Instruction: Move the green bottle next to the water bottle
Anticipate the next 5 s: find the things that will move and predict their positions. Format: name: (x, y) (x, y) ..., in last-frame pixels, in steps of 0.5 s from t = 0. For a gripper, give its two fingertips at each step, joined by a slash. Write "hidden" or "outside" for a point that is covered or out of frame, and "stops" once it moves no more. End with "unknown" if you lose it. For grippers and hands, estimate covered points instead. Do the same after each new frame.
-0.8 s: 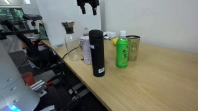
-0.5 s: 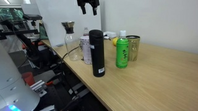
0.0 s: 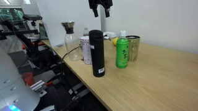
gripper: (108, 17)/(97, 17) (121, 20)/(110, 21) (126, 29)/(116, 30) (128, 35)/(119, 34) (127, 36)/(121, 35) (127, 36)/(124, 35) (127, 36)/(125, 36) (129, 33)/(123, 32) (124, 32)/(117, 31) (124, 33)/(117, 32) (123, 36)/(119, 34)

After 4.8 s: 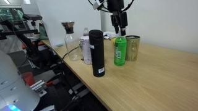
green tea bottle: (120, 49) (120, 49) (121, 49) (122, 46) (122, 36) (118, 25) (109, 23) (100, 27) (100, 35) (100, 40) (99, 40)
gripper: (124, 35)/(118, 33) (124, 37)/(120, 35) (124, 36)/(121, 35) (125, 35)/(122, 34) (124, 22)/(121, 21) (119, 11)/(116, 11) (108, 10)/(105, 10) (101, 17)/(98, 17) (101, 26)/(98, 26) (101, 29)/(97, 29) (103, 25)/(94, 26)

